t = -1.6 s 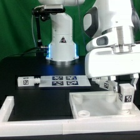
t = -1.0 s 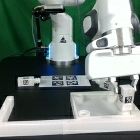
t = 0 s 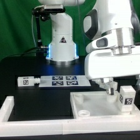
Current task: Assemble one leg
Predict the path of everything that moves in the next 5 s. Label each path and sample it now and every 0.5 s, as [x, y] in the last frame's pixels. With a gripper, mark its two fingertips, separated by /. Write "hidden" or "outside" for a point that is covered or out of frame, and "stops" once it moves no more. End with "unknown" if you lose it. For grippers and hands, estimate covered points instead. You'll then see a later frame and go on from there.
gripper: [113, 94]/[135, 92] [108, 95]/[132, 93] [116, 97]/[139, 96] [124, 96]/[135, 97] [122, 95]/[133, 98] [121, 95]/[128, 97] [118, 93]/[139, 96] [117, 95]/outside [118, 97]/[139, 94] [122, 96]/[133, 96] [123, 95]/[131, 97]

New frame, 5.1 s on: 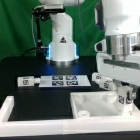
gripper: [122, 95]/[129, 98] [117, 95]/[134, 98] [112, 97]/[136, 98] [115, 96]/[139, 93] [121, 96]/[132, 95] [120, 93]/[128, 96] [117, 93]/[127, 97] [113, 94]/[137, 96] [118, 96]/outside [121, 97]/[139, 96] [122, 96]/[133, 97]

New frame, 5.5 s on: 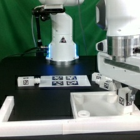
gripper: [122, 96]/[129, 99] [117, 95]/[133, 100] [115, 98]/[139, 99] [113, 99]/[136, 96] [120, 98]/[130, 97] [120, 96]/[130, 98] [121, 96]/[126, 100] [122, 95]/[124, 100] [117, 94]/[133, 102] [115, 96]/[138, 101] [113, 100]/[138, 99]

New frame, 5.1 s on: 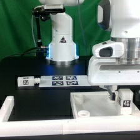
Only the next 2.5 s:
gripper: [115, 100]/[136, 99] [120, 99]/[131, 100] [119, 98]/[127, 101] [121, 97]/[125, 101] [122, 96]/[121, 100] [123, 93]/[122, 102]

